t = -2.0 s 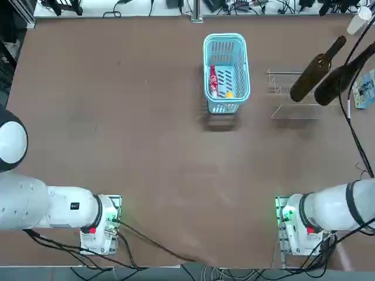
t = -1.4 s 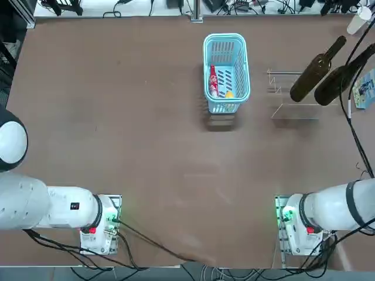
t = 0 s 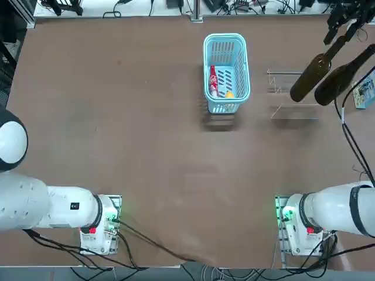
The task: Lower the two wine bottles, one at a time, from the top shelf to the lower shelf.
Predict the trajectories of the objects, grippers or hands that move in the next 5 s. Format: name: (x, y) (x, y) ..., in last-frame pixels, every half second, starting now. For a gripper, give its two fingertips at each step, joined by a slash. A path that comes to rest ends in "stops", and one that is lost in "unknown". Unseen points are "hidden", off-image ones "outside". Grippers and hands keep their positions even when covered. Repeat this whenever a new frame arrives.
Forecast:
straight-shouldered brown wine bottle: (315, 71) (315, 71) (315, 71) (315, 71) (314, 70) (313, 66) (308, 53) (303, 40) (299, 37) (295, 45) (294, 49)
right gripper: (326, 44)/(347, 41) (327, 50)/(345, 48) (327, 51)/(344, 49) (328, 51)/(341, 50) (329, 49)/(339, 49) (328, 43)/(337, 44) (320, 30)/(329, 32) (313, 16)/(320, 20) (308, 15)/(314, 20) (304, 25)/(308, 30) (302, 32)/(306, 36)

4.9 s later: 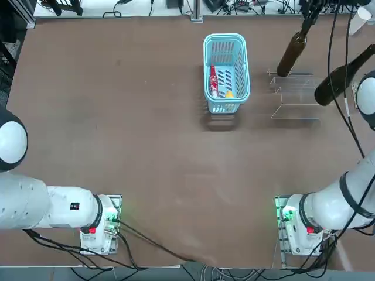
straight-shouldered brown wine bottle: (294, 47) (294, 52) (294, 55) stops
right gripper: (302, 30)/(306, 35) (301, 36)/(306, 39) (302, 37)/(307, 40) (302, 33)/(317, 26) (308, 23)/(323, 15) (332, 18)/(350, 9) (350, 36)/(369, 28) (357, 51)/(374, 45) (357, 55)/(372, 55) (359, 51)/(371, 57) (361, 50)/(369, 57)

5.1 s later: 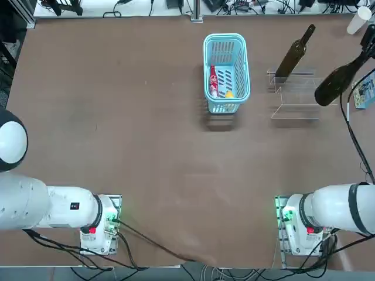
dark sloped-shoulder wine bottle: (340, 78) (340, 78) (339, 76) (343, 56) (335, 42) (326, 46) (322, 51) (320, 54) stops
right gripper: (361, 49)/(369, 57) (361, 49)/(369, 57) (360, 46)/(368, 55) (366, 25)/(373, 30) (354, 16)/(361, 22) (344, 23)/(350, 28) (339, 30)/(345, 35) (335, 34)/(341, 39) (334, 35)/(339, 40) (333, 36)/(338, 41) (336, 30)/(340, 36)

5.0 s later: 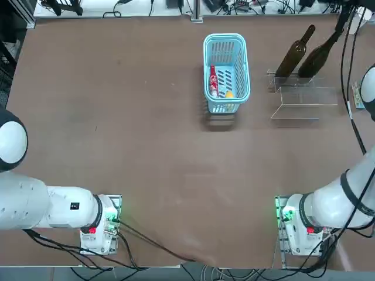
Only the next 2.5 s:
right gripper: (336, 30)/(340, 36) (336, 26)/(343, 16) outside outside outside (322, 20)/(344, 18)

